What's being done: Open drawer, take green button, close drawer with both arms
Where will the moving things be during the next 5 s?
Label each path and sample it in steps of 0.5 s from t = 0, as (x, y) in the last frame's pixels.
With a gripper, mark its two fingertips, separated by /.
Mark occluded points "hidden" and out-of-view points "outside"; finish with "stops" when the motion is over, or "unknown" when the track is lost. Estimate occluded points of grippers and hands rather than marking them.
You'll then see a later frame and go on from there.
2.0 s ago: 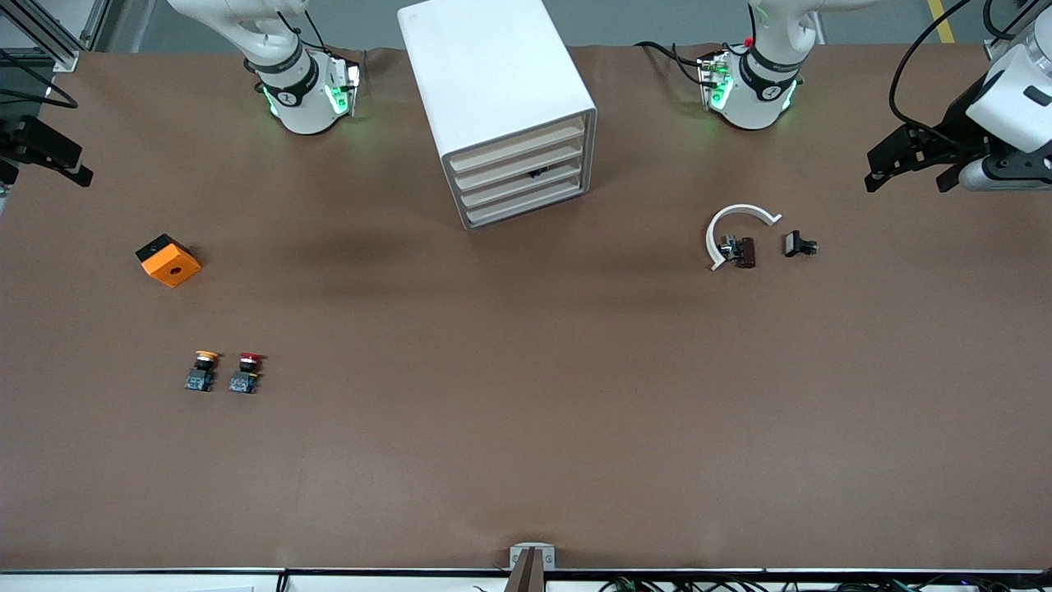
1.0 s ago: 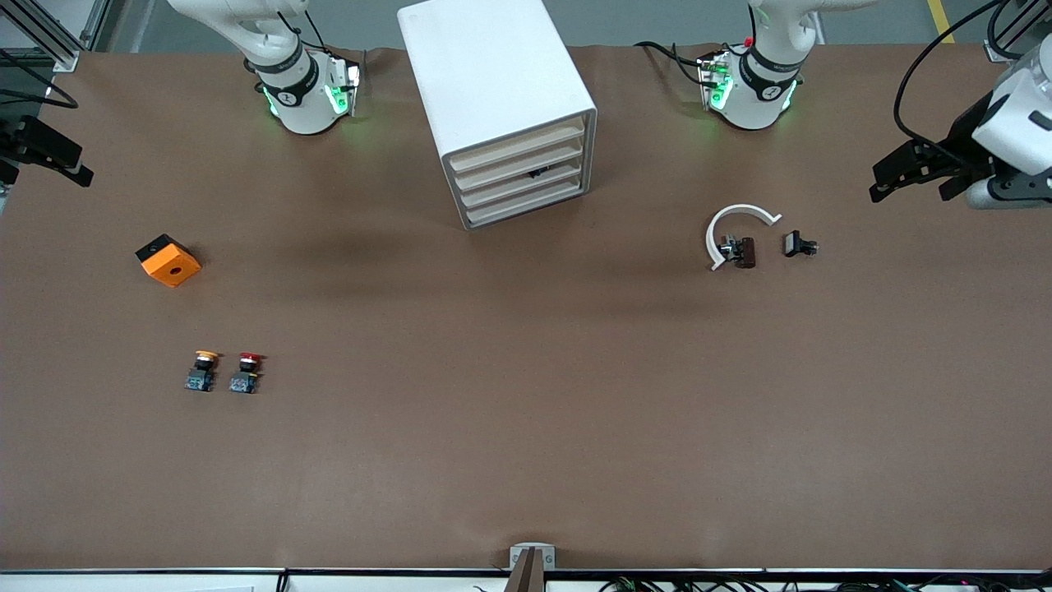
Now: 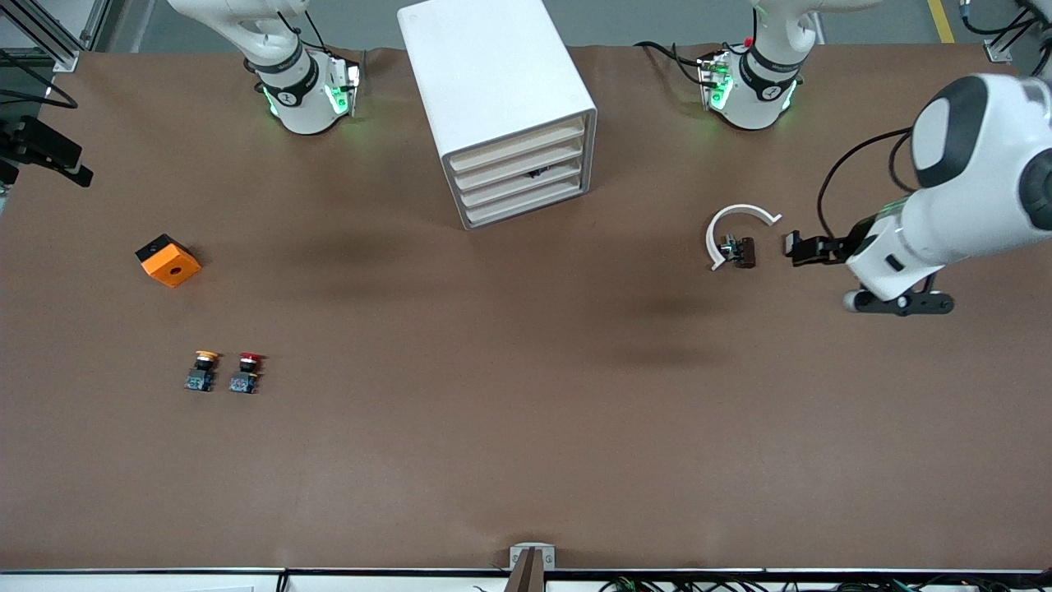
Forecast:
robot's left gripper: (795, 262)/(850, 263) (757, 281)/(807, 284) (729, 298)/(777, 298) (701, 307)/(748, 301) (674, 321)/(717, 300) (653, 313)/(690, 283) (623, 310)/(649, 272) (608, 309)/(626, 267) (599, 292)/(611, 249) (596, 274)/(602, 235) (585, 257)/(588, 222)

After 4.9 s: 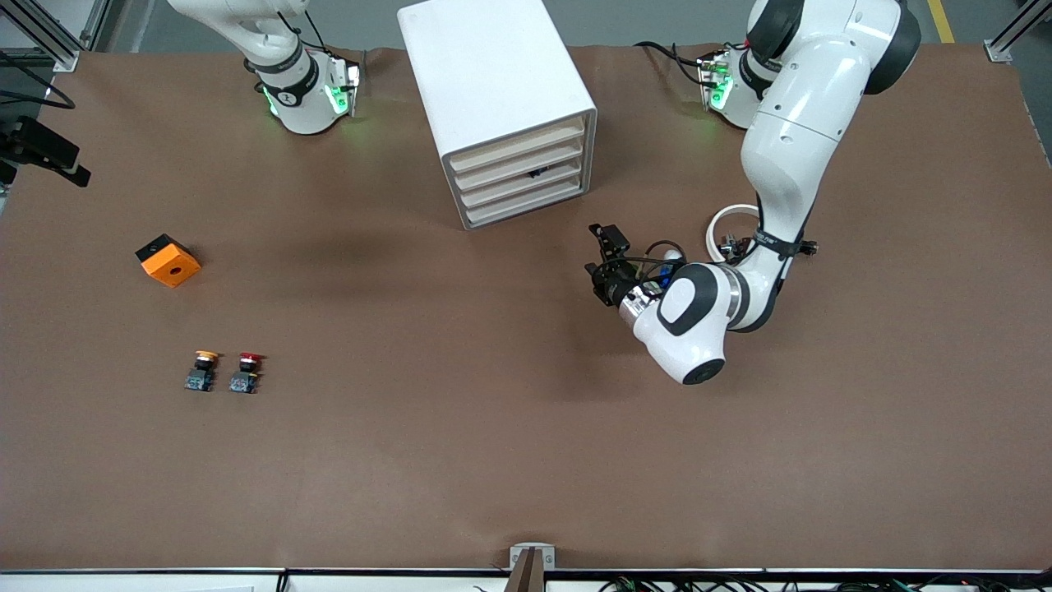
robot's left gripper: (588, 262)/(591, 226) (580, 248)/(580, 216) (570, 221)/(570, 192) (569, 206)/(569, 187) (568, 189)/(568, 175) (574, 181)/(573, 168) (569, 171)/(569, 158) (566, 166)/(566, 153) stops
robot's right gripper: (16, 177)/(85, 180) (16, 177)/(85, 180) (16, 177)/(85, 180) (14, 177)/(84, 180) (14, 177)/(84, 180) (14, 177)/(84, 180) (14, 177)/(84, 180) (14, 177)/(84, 180) (13, 177)/(83, 180) (22, 185)/(90, 188) (59, 225)/(122, 228)

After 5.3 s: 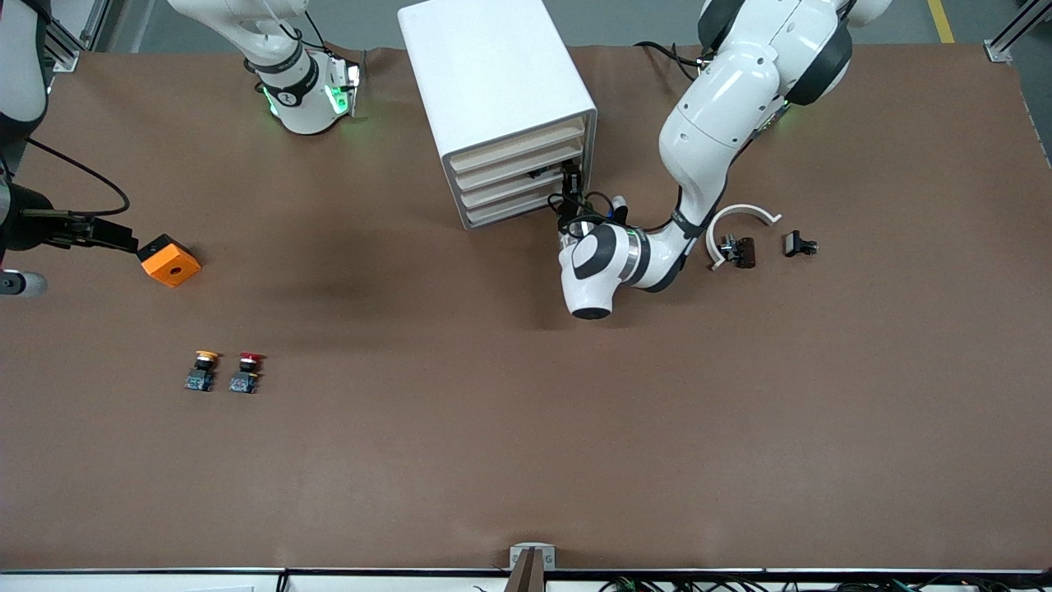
white drawer: (510, 151) (510, 151) (516, 168) (519, 177) (524, 193) (529, 205) (531, 212) stops
green push button: (541, 168) (541, 168) (548, 180) (550, 189) (557, 205) (561, 217) (564, 223) stops
robot's left gripper: (565, 162)/(566, 159) (565, 163)/(565, 160) (571, 182)/(571, 179) (571, 191)/(571, 188) (573, 209)/(574, 204) (576, 220)/(577, 215) (581, 232)/(582, 226) (579, 248)/(582, 225) (585, 268)/(592, 233) (589, 286)/(608, 249) (587, 311)/(614, 277)
robot's right gripper: (70, 241)/(132, 245) (152, 237)/(209, 256) (292, 233)/(341, 260) (396, 230)/(437, 262) (463, 223)/(501, 254) (502, 218)/(537, 248) (523, 221)/(556, 250) (528, 218)/(561, 247) (538, 219)/(571, 246) (540, 220)/(571, 244) (550, 229)/(565, 240)

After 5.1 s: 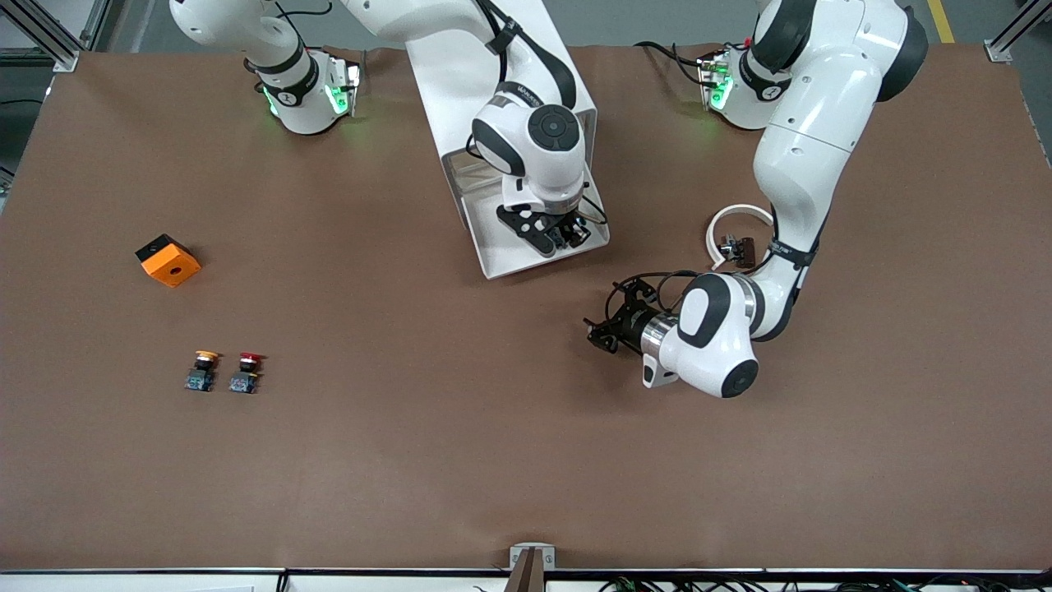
white drawer: (533, 215) (533, 215) (533, 215) (533, 215) (533, 215) (533, 215) (533, 215) (531, 212) (529, 206) (526, 199) (522, 186)
green push button: (565, 229) (507, 288) (408, 341) (333, 370) (311, 374) (298, 375) stops
robot's left gripper: (586, 319)/(613, 285) (589, 347)/(619, 319) (594, 359)/(629, 336) (589, 365)/(627, 345) (565, 349)/(606, 333) (547, 333)/(588, 319) (536, 302)/(578, 292) (536, 281)/(577, 273) (531, 267)/(573, 260) (523, 256)/(564, 250) (513, 244)/(555, 240)
robot's right gripper: (551, 232)/(565, 243) (497, 290)/(514, 301) (394, 352)/(415, 356) (321, 385)/(340, 384) (294, 387)/(313, 386) (286, 386)/(305, 386) (278, 385)/(296, 386) (279, 386)/(297, 386) (267, 385)/(303, 387) (226, 364)/(275, 364) (160, 324)/(217, 325)

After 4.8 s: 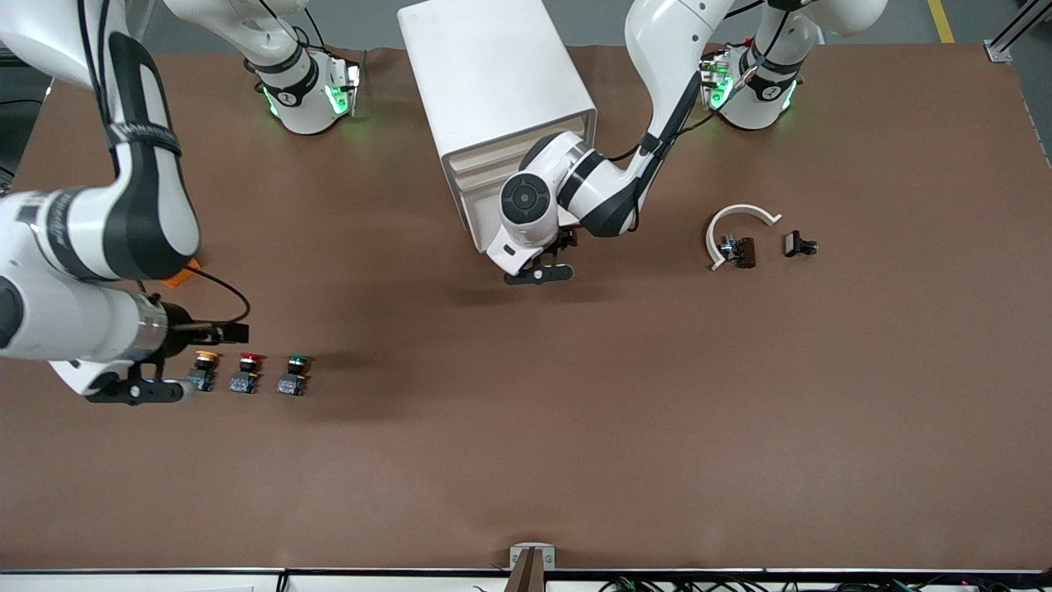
white drawer: (524, 192) (519, 177) (515, 166) (512, 157) stops
robot's left gripper: (517, 249)/(559, 245) (508, 236)/(549, 233) (506, 225)/(547, 223) (500, 211)/(542, 210) (495, 203)/(537, 203) (498, 212)/(540, 210) (524, 255)/(567, 247) (551, 283)/(594, 270) (589, 308)/(631, 289) (637, 291)/(683, 272) (716, 254)/(769, 245)
robot's right gripper: (187, 336)/(242, 336) (111, 311)/(170, 316) (78, 301)/(141, 306) (37, 237)/(103, 243) (8, 182)/(79, 186) outside/(66, 172) outside/(57, 166) outside/(63, 163) outside/(63, 164) outside/(70, 157) outside/(69, 156)

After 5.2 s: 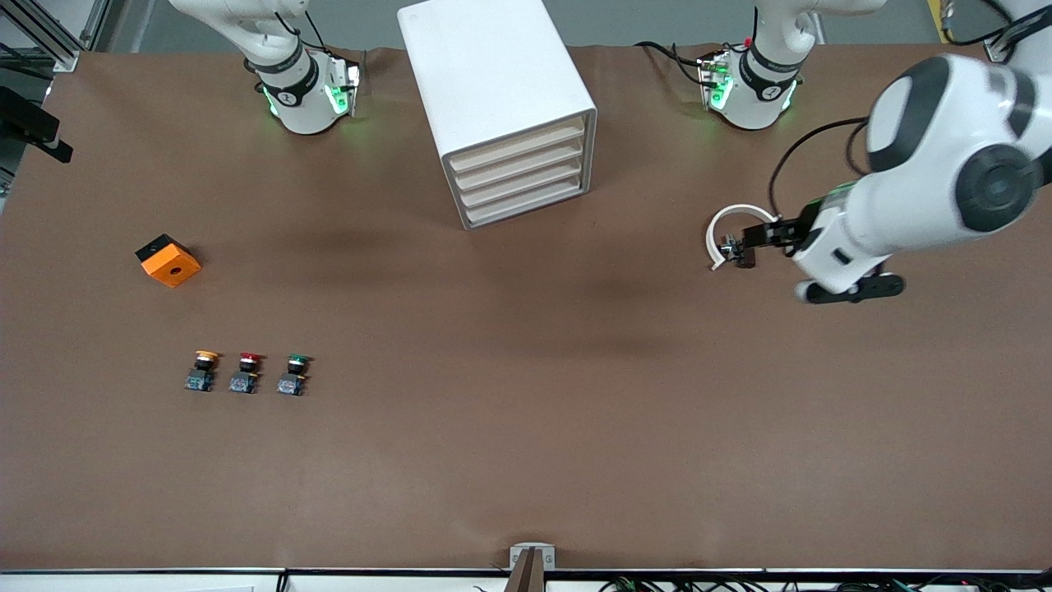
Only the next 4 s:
robot's left gripper: (751, 240)/(807, 234) (809, 195)/(866, 196) (845, 177)/(902, 182) (887, 156)/(950, 164) (886, 151)/(957, 155) (884, 156)/(954, 159) (885, 161)/(954, 163) (892, 179)/(962, 181) (895, 203)/(964, 203)

